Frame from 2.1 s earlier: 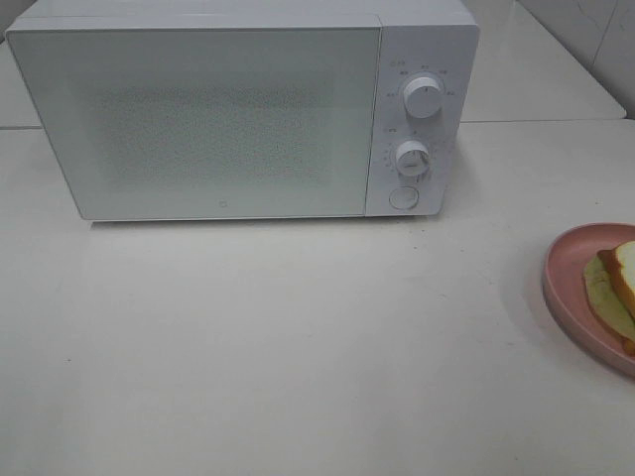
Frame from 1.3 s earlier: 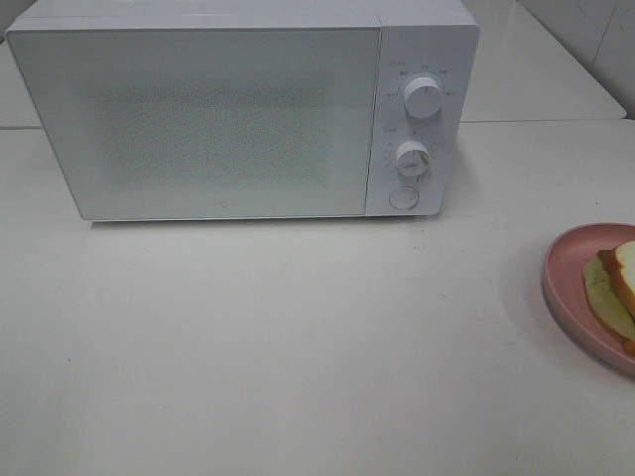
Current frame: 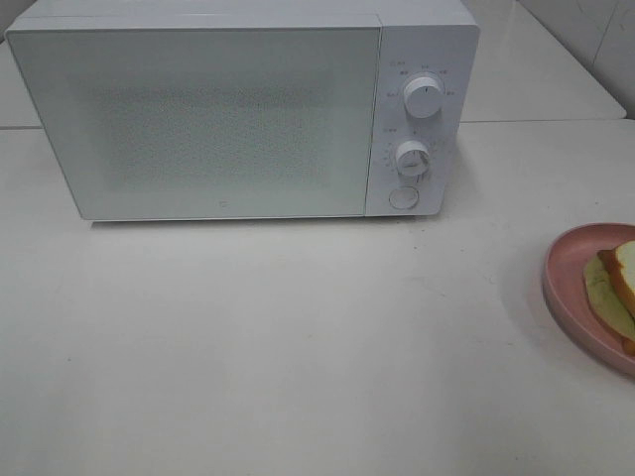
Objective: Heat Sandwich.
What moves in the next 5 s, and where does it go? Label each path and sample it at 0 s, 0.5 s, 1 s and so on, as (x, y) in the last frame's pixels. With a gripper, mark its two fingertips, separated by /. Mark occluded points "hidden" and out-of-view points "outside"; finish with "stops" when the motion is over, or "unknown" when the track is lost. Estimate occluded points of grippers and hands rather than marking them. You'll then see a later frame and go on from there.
black robot gripper: outside outside (610, 67)/(633, 72) (554, 106)/(633, 111) (490, 164)/(601, 163) (450, 215)/(562, 209) (457, 208)/(549, 222) (487, 182)/(534, 244) (476, 199)/(502, 251) (455, 227)/(466, 255) (437, 237)/(439, 251)

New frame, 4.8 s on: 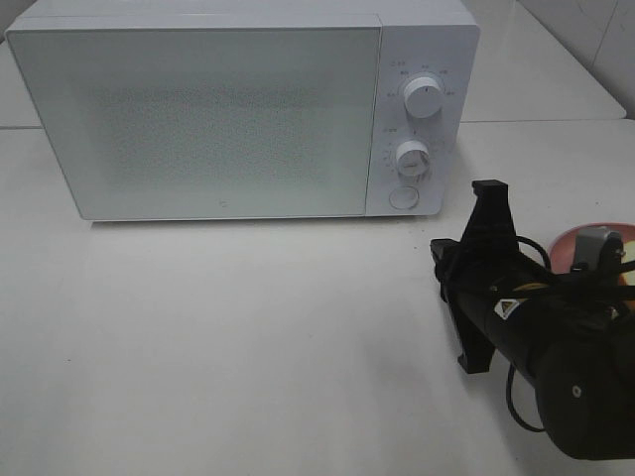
white microwave door: (204, 123) (204, 123) (204, 123) (204, 123) (204, 123) (204, 123) (200, 138) (169, 186) (117, 225) (106, 232) (105, 232)
black robot gripper: (443, 244)/(444, 258) (429, 228)/(431, 240) (415, 212)/(417, 223) (402, 195)/(403, 205) (404, 195)/(405, 205) (404, 194)/(405, 203) (401, 192)/(402, 202) (400, 191)/(401, 201) (400, 191)/(401, 201) (401, 189)/(402, 200) (410, 204)/(413, 216)

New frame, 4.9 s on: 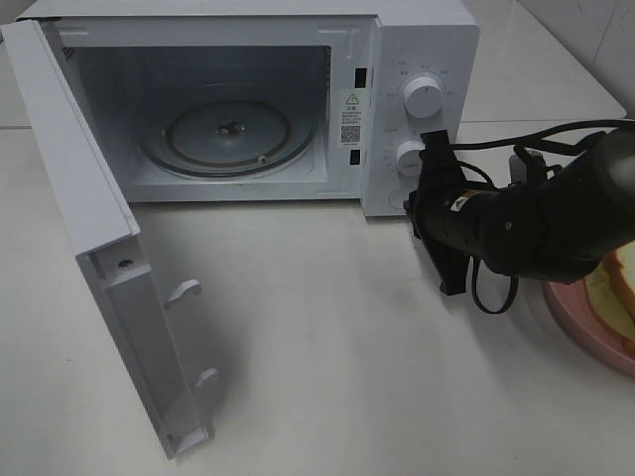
black robot gripper: (409, 199)/(411, 211) (415, 223)/(421, 234) (423, 251)/(435, 257) (461, 299)/(486, 305) (486, 336)/(536, 334) (484, 324)/(566, 307) (555, 302)/(633, 283) (547, 314)/(628, 295) (540, 326)/(620, 308) (534, 340)/(612, 321) (562, 334)/(583, 322)

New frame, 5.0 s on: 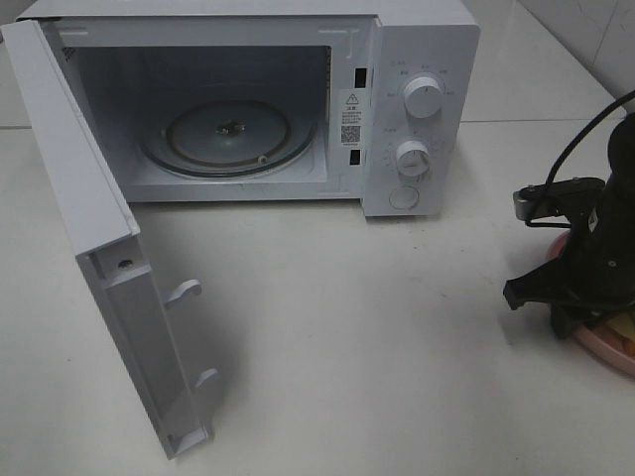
pink plate with sandwich: (633, 299) (633, 297) (633, 298) (633, 298) (633, 293) (633, 284) (621, 276) (585, 268) (536, 258) (480, 248) (427, 228)
black robot gripper: (562, 334)/(583, 322) (571, 329)/(587, 318) (578, 337)/(594, 326) (587, 341)/(601, 329) (597, 338)/(609, 326) (593, 339)/(604, 326) (581, 340)/(591, 326) (558, 341)/(566, 326) (534, 345)/(540, 328) (514, 347)/(517, 326) (486, 335)/(489, 312)

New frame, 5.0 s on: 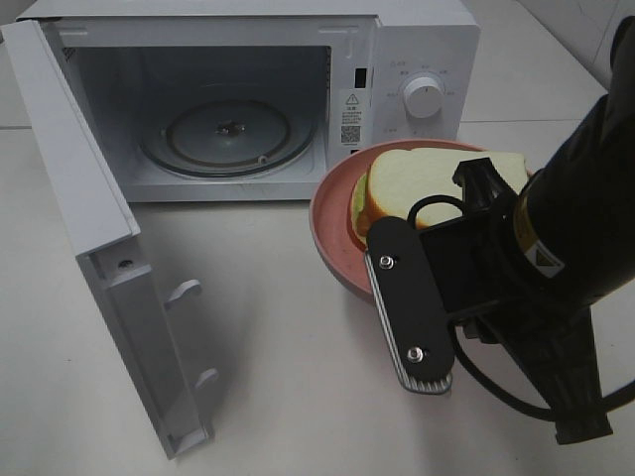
pink plate with sandwich: (427, 228) (408, 219) (376, 230) (336, 230) (293, 216) (259, 202) (234, 193) (213, 183) (197, 169) (199, 159) (212, 154)
black robot gripper: (486, 335)/(489, 312) (488, 307)/(493, 288) (463, 303)/(468, 284) (425, 293)/(430, 275) (378, 273)/(383, 256) (339, 255)/(344, 239) (309, 245)/(314, 230) (283, 237)/(288, 222) (261, 224)/(266, 209) (250, 212)/(255, 198) (248, 206)/(253, 192)

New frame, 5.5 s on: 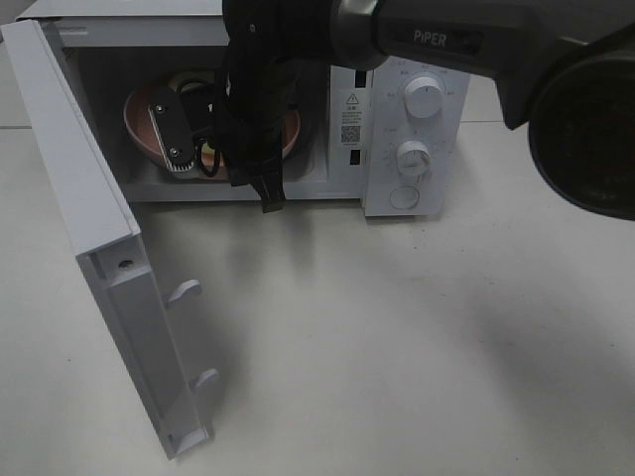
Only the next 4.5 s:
pink plate with sandwich: (212, 121) (222, 122) (229, 134) stops
black robot gripper: (238, 176)/(242, 162) (244, 174)/(248, 161) (245, 176)/(249, 165) (243, 187)/(249, 159) (245, 186)/(251, 150) (244, 178)/(250, 140) (261, 189)/(266, 147) (283, 204)/(289, 158) (316, 226)/(325, 174) (347, 254)/(367, 198)

